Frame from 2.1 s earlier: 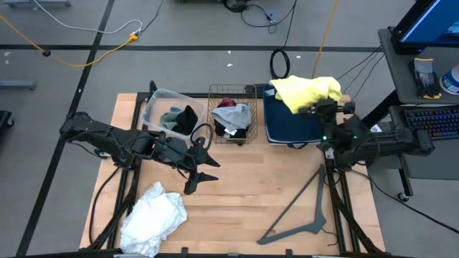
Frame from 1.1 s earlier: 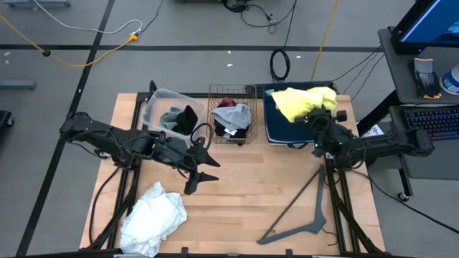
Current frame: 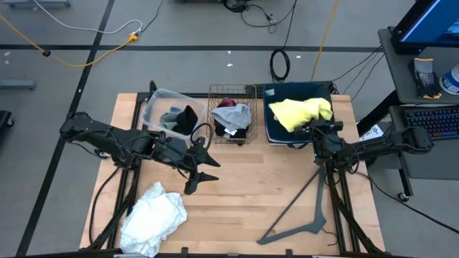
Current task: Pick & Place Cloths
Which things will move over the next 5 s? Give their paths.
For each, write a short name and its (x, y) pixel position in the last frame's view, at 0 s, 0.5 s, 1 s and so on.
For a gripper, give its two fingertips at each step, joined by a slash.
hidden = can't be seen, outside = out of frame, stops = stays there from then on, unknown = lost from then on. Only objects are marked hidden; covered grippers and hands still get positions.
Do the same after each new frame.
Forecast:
yellow cloth: (300, 113) (297, 115) (296, 116) (294, 120) stops
robot's left gripper: (220, 166)/(219, 179) (220, 166)/(219, 179) (220, 166)/(219, 179) (220, 166)/(219, 179) (220, 166)/(219, 179) (207, 186)/(207, 196) (192, 197)/(194, 206) (170, 201)/(177, 208) (159, 208)/(168, 214) (160, 211)/(168, 218) (165, 212)/(170, 220)
robot's right gripper: (312, 111)/(316, 110) (306, 111)/(315, 109) (304, 111)/(315, 109) (302, 109)/(312, 108) (296, 103)/(307, 101) (276, 119)/(283, 112) (264, 135)/(269, 126) (259, 155)/(260, 143) (259, 169)/(259, 156) stops

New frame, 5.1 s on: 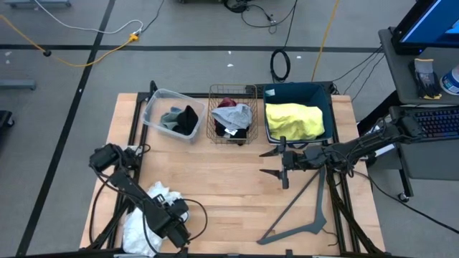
white cloth: (153, 219) (169, 215) (203, 211) (226, 191) (231, 181) (227, 189) (223, 197) (226, 203) (229, 190) (256, 137) (281, 98)
robot's left gripper: (167, 212)/(171, 219) (192, 210)/(192, 211) (212, 202)/(212, 202) (226, 181)/(226, 181) (232, 171)/(232, 172) (232, 182)/(232, 183) (233, 185)/(233, 185) (232, 182)/(231, 188) (209, 171)/(206, 183) (202, 168)/(201, 180) (202, 168)/(201, 180)
robot's right gripper: (259, 169)/(258, 156) (258, 169)/(258, 156) (260, 175)/(259, 161) (260, 181)/(259, 166) (243, 181)/(245, 163) (230, 182)/(229, 164) (228, 189)/(226, 180) (229, 194)/(228, 192) (238, 183)/(237, 181) (270, 125)/(271, 123) (296, 85)/(298, 84)

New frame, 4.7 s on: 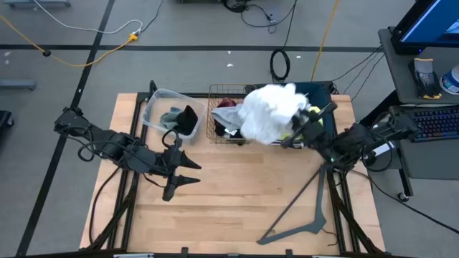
white cloth: (270, 112) (288, 90) (292, 93) (294, 98) (294, 105) (294, 110) stops
robot's right gripper: (285, 104)/(286, 102) (298, 80)/(300, 79) (302, 82)/(304, 81) (309, 91)/(311, 91) (301, 101)/(303, 101) (292, 110)/(293, 109) (289, 116)/(292, 115) (285, 120)/(293, 116) (284, 123)/(293, 116) (284, 125)/(289, 119) (285, 137)/(285, 136)

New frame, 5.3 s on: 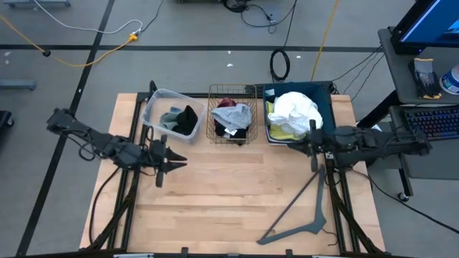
robot's left gripper: (188, 161)/(188, 165) (188, 151)/(188, 151) (182, 149)/(182, 150) (186, 151)/(186, 152) stops
robot's right gripper: (288, 146)/(288, 146) (303, 145)/(303, 145) (294, 159)/(294, 159) (290, 163)/(290, 163) stops

